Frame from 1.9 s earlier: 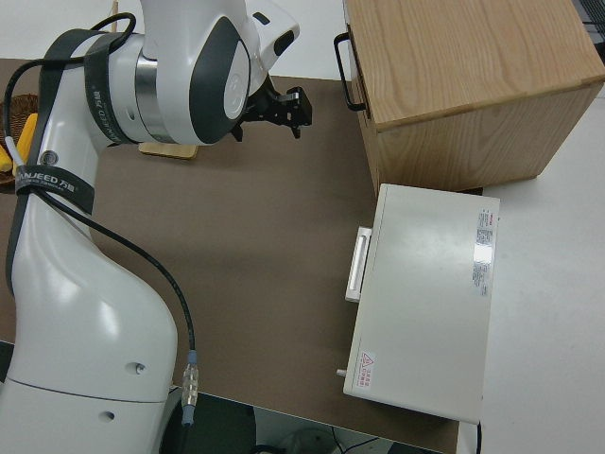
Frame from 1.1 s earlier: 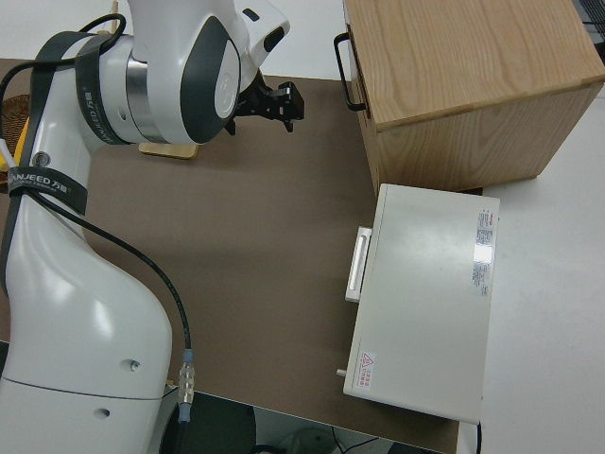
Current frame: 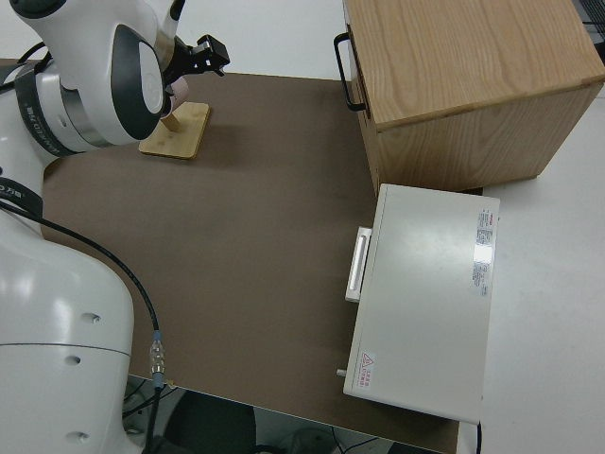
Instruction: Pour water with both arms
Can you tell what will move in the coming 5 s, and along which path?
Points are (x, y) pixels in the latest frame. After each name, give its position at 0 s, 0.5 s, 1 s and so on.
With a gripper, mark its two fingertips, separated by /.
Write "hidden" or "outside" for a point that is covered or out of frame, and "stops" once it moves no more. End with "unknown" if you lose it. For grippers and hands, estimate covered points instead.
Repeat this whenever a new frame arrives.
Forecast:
robot's right gripper: (221, 72)/(175, 91) (201, 63)/(163, 92) (188, 66)/(157, 98) (181, 66)/(154, 99) (175, 66)/(150, 100) (167, 73)/(146, 107) (170, 75)/(152, 107) (170, 80)/(157, 103) (171, 83)/(159, 105) (171, 87)/(164, 100) (173, 88)/(167, 99)

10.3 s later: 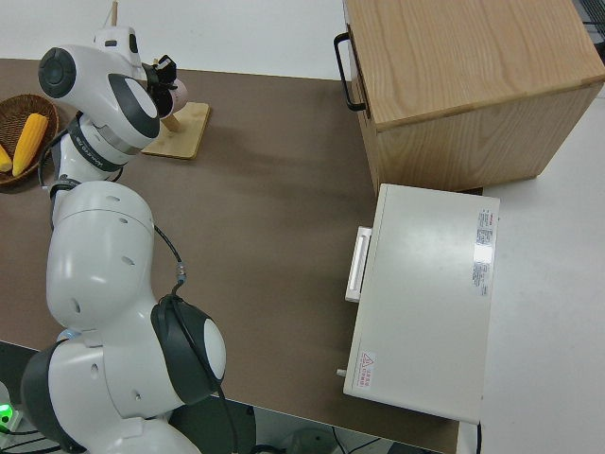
pink mug: (165, 96) (167, 95) (168, 94) (170, 93) (172, 92) (175, 91) (183, 89) (199, 89) (209, 95) (210, 108) (179, 120)
robot's right gripper: (173, 86)/(172, 88) (174, 84)/(172, 86) (175, 83)/(174, 84) (175, 82)/(174, 84) (175, 81)/(174, 83) (182, 79)/(180, 81) (189, 77)/(187, 79) (202, 74)/(201, 76) (232, 72)/(231, 74) (231, 91)/(230, 93) (197, 118)/(195, 118)

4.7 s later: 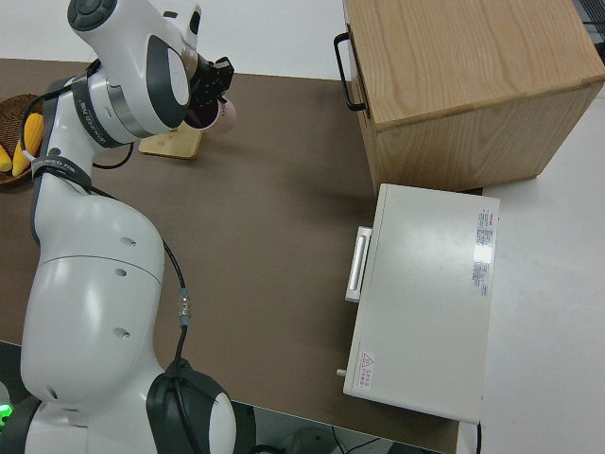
pink mug: (210, 112) (164, 125) (118, 138) (83, 153) (49, 167) (44, 184) (51, 193) (57, 199) (62, 204) stops
robot's right gripper: (223, 101)/(221, 102) (180, 125)/(178, 125) (133, 137)/(131, 137) (91, 154)/(89, 154) (65, 171)/(63, 171) (58, 195)/(56, 195) (64, 207)/(62, 207) (75, 212)/(73, 211) (81, 212)/(66, 208) (82, 205)/(46, 195) (90, 188)/(53, 183)

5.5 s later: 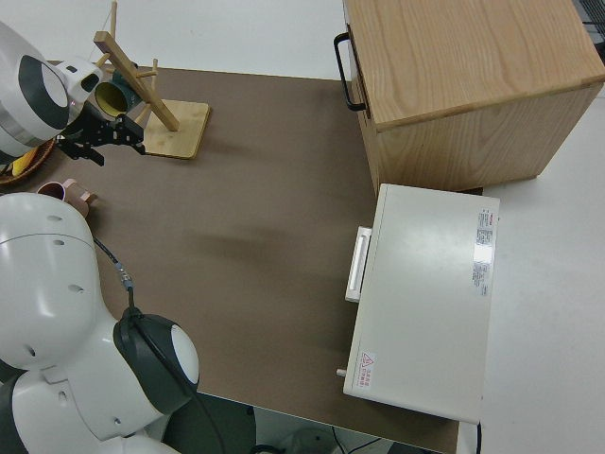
robot's left gripper: outside outside outside (13, 235)/outside (19, 241)/(1, 234) (25, 240)/(6, 234) (29, 240)/(11, 234) (30, 239)/(12, 232) stops
robot's right gripper: (144, 152)/(106, 162) (226, 139)/(186, 151) (286, 142)/(243, 149) (304, 130)/(253, 132) (300, 128)/(247, 129) (293, 127)/(241, 129) stops

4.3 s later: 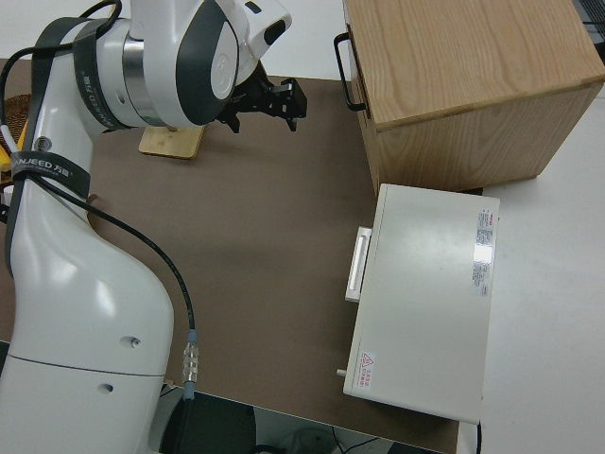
robot's left gripper: (34, 235)/(17, 228) (31, 237)/(14, 230) (30, 236)/(12, 229) (28, 238)/(10, 230) (27, 242)/(9, 235) stops

